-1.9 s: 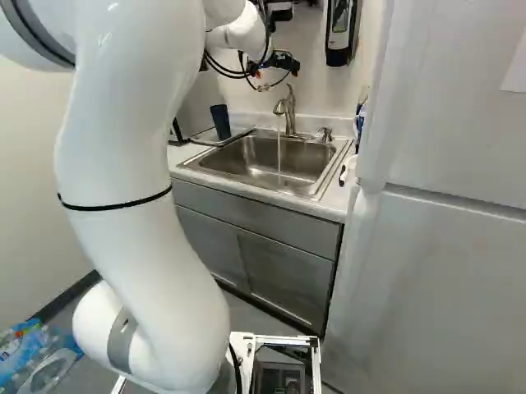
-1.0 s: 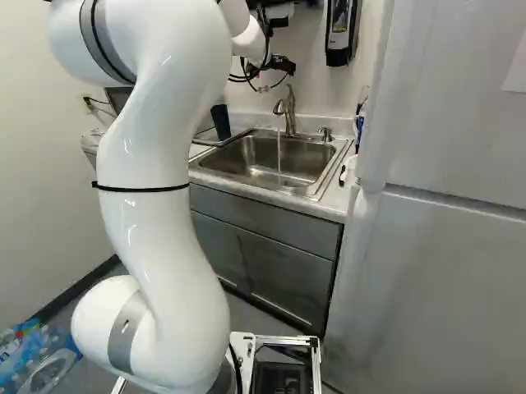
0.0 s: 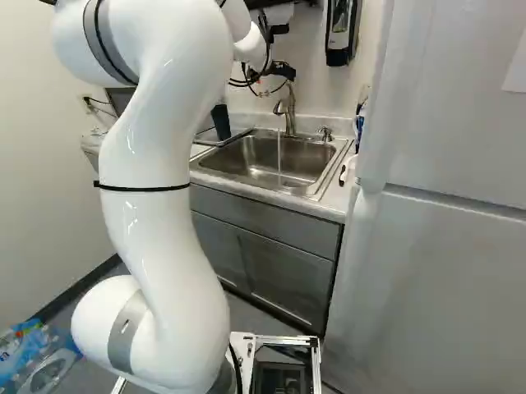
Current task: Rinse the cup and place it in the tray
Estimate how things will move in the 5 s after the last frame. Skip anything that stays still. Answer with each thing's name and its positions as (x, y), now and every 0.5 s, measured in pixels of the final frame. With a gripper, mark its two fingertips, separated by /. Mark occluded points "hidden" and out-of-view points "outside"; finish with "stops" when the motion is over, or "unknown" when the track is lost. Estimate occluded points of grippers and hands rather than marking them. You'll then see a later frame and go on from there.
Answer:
black gripper with orange fingertips: (258, 81)/(293, 80) (256, 83)/(291, 82) (255, 85)/(288, 84) (257, 86)/(292, 84) (263, 85)/(299, 83) (263, 93)/(300, 93) (260, 108)/(297, 110) (257, 121)/(295, 125) stops

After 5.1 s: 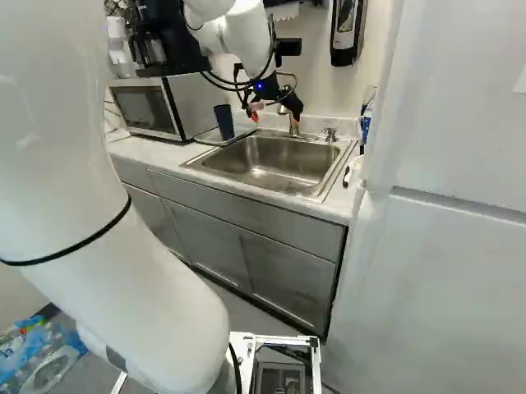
metal faucet handle: (293, 93) (306, 93) (309, 91) (293, 89) (290, 89) (296, 87) stops
black gripper with orange fingertips: (256, 121)/(295, 126) (256, 121)/(295, 125) (256, 121)/(295, 125) (256, 121)/(295, 125) (256, 121)/(295, 125) (256, 121)/(295, 125) (256, 122)/(295, 125) (256, 125)/(294, 126) (254, 131)/(293, 131) (250, 140)/(290, 138) (243, 150)/(284, 148)

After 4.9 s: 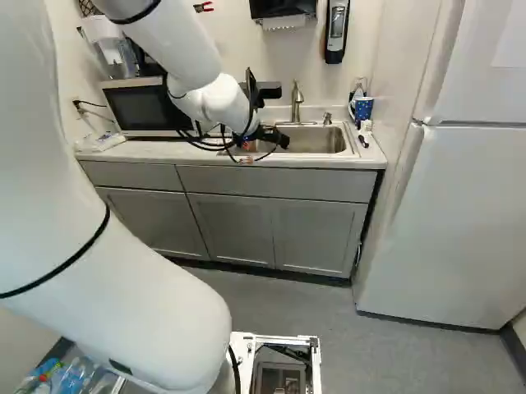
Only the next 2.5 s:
black gripper with orange fingertips: (245, 148)/(285, 146) (238, 159)/(279, 158) (231, 172)/(272, 170) (226, 183)/(266, 180) (223, 192)/(263, 187) (222, 196)/(262, 189)

